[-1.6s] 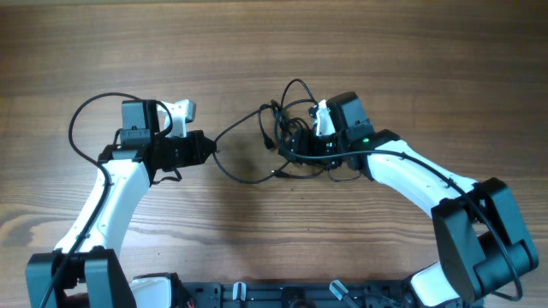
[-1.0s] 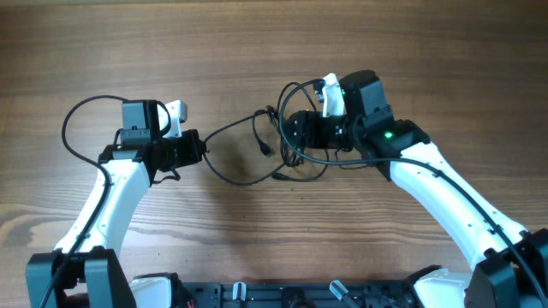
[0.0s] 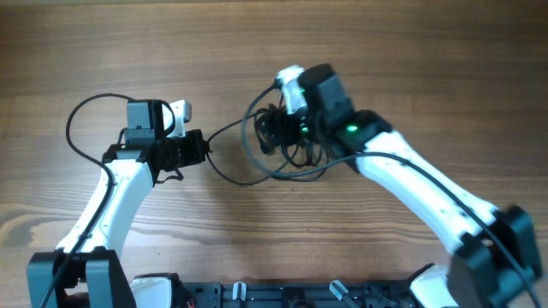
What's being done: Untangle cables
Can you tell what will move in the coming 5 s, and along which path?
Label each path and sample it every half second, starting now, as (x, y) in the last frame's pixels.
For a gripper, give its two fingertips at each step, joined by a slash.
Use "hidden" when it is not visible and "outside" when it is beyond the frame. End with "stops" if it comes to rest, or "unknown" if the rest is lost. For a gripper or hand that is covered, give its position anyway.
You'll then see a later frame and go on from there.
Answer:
tangled black cables: (277, 143) (274, 142) (272, 141) (271, 141) (272, 142) (272, 143) (270, 133) (312, 125) (307, 133) (295, 141) (295, 141)
robot's left gripper: (206, 146)/(206, 146) (206, 146)/(206, 146) (206, 146)/(206, 146) (212, 146)/(212, 146) (218, 147)/(219, 147) (218, 145)/(218, 145) (185, 123)/(185, 123) (124, 136)/(124, 136) (171, 141)/(192, 132) (201, 142)/(217, 135) (227, 144)/(234, 143)
robot's right gripper: (256, 125)/(283, 113) (240, 144)/(262, 132) (233, 107)/(234, 107) (229, 97)/(230, 96) (224, 117)/(255, 108) (263, 129)/(298, 123) (292, 131)/(317, 128) (334, 122)/(359, 125) (321, 128)/(349, 131) (312, 131)/(332, 129) (275, 128)/(304, 113)

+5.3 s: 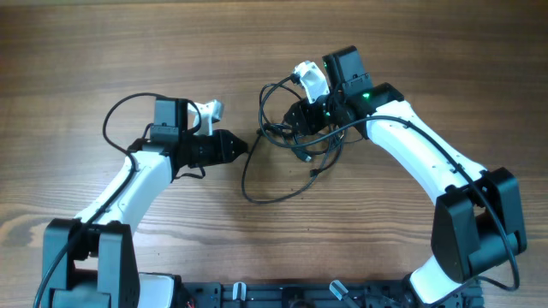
tangled black cables: (295, 141) (295, 141) (294, 141) (291, 139) (287, 142) (283, 148) (281, 151) stops
robot's left gripper: (239, 147)/(246, 146) (243, 147)/(251, 146) (243, 147)/(251, 146) (242, 147)/(251, 146) (242, 147)/(251, 145) (253, 127)/(258, 121) (257, 123)/(258, 122) (259, 120)/(262, 116) (267, 123)/(268, 122) (268, 127)/(268, 127) (260, 139)/(260, 139)
robot's right gripper: (287, 118)/(298, 111) (288, 129)/(296, 122) (288, 131)/(295, 125) (286, 128)/(292, 123) (283, 124)/(284, 123) (275, 131)/(275, 130) (275, 133)/(275, 132) (275, 132)/(276, 131) (275, 134)/(276, 133) (275, 133)/(276, 132) (276, 129)/(276, 129)

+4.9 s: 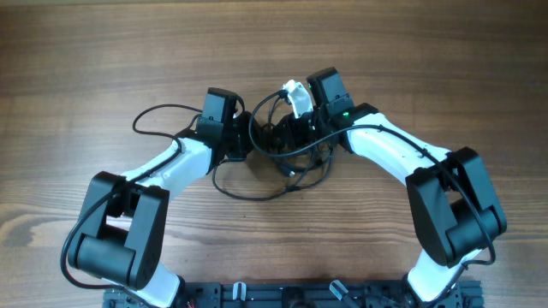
tangled black cables: (279, 151) (277, 144) (293, 136) (304, 133) (284, 127) (251, 119) (239, 124) (232, 133) (226, 141) (236, 133) (244, 135)
robot's left gripper: (263, 136)/(263, 136) (253, 149)/(253, 149) (220, 138)/(220, 138) (210, 138)/(213, 134) (211, 139)/(216, 133) (220, 130)/(228, 123) (239, 129)/(250, 124) (239, 126)/(239, 125) (229, 130)/(239, 123) (234, 129)/(234, 129) (246, 133)/(247, 134)
robot's right gripper: (274, 131)/(274, 130) (295, 111)/(295, 111) (331, 108)/(331, 109) (339, 92)/(360, 92) (280, 133)/(297, 116) (266, 105)/(266, 104) (238, 100)/(238, 100) (231, 117)/(231, 117) (225, 106)/(225, 106) (245, 91)/(245, 91) (238, 101)/(238, 101)

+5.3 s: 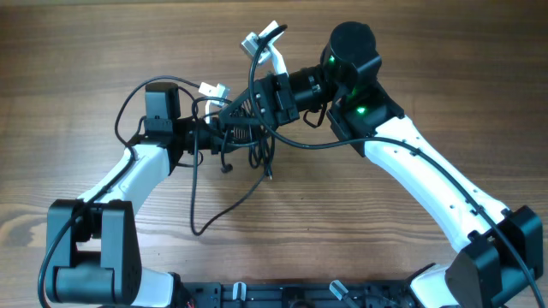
tangled black cables: (235, 148) (236, 146) (231, 140) (255, 138) (301, 140) (337, 143) (337, 145) (337, 145) (337, 145) (337, 145) (304, 142)
robot's left gripper: (261, 133)/(261, 133) (255, 127)/(256, 127) (217, 129)/(217, 129) (143, 155)/(143, 154) (131, 165)/(131, 165) (124, 170)/(125, 168) (173, 140)/(191, 122) (223, 133)/(250, 126) (233, 135)/(261, 132) (241, 142)/(263, 144) (192, 141)/(198, 140)
robot's right gripper: (223, 119)/(223, 119) (221, 121)/(221, 121) (223, 119)/(223, 119) (287, 93)/(287, 93) (432, 101)/(432, 101) (457, 121)/(458, 121) (399, 111)/(435, 128) (318, 131)/(352, 132) (319, 155)/(341, 155) (320, 155)/(341, 155) (330, 155)/(331, 155)

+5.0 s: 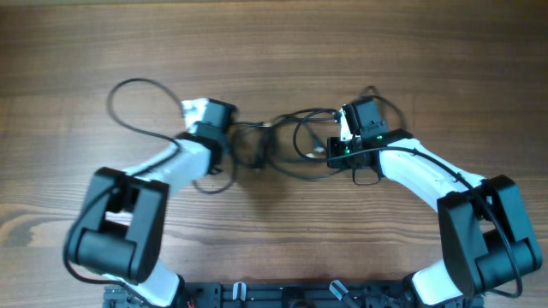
tangled black cables: (304, 142) (240, 143) (245, 143) (245, 143) (245, 143) (259, 137) (283, 127) (304, 139) (321, 139) (322, 138) (324, 134)
robot's left gripper: (192, 141)/(198, 140) (132, 152)/(136, 147) (152, 143)/(158, 138) (152, 142)/(158, 138) (152, 142)/(159, 137) (163, 137)/(163, 137) (136, 145)/(137, 143) (91, 172)/(91, 172) (148, 152)/(158, 131) (207, 143)/(241, 143) (213, 141)/(213, 141)
robot's right gripper: (330, 155)/(331, 155) (343, 152)/(343, 152) (302, 129)/(322, 125) (291, 132)/(313, 130) (273, 112)/(300, 120) (326, 116)/(327, 116) (424, 108)/(425, 109) (448, 120)/(449, 120) (392, 101)/(415, 111) (347, 113)/(373, 117) (338, 122)/(365, 124)

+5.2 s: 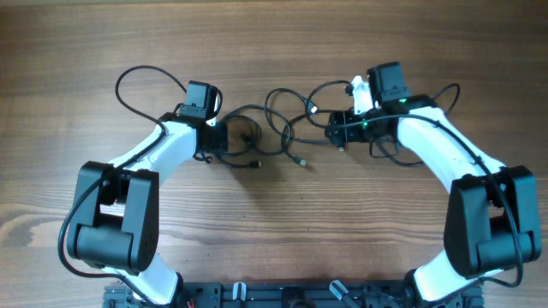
tangled black cables: (325, 132) (325, 132) (328, 134) (318, 137) (302, 140) (290, 166) (296, 159) (303, 151) (304, 150) (300, 142) (295, 133)
robot's left gripper: (213, 141)/(214, 141) (213, 140)/(215, 139) (213, 139)/(218, 139) (184, 151)/(184, 151) (104, 103)/(104, 103) (31, 157)/(31, 156) (122, 119)/(122, 119) (134, 125)/(134, 124) (135, 129)/(135, 129) stops
robot's right gripper: (328, 132)/(359, 131) (335, 113)/(370, 114) (352, 125)/(352, 125) (398, 129)/(398, 129) (393, 129)/(394, 129) (406, 138)/(407, 138) (331, 128)/(350, 126) (231, 162)/(253, 148) (207, 173)/(226, 161) (216, 125)/(216, 125) (299, 103)/(300, 103)

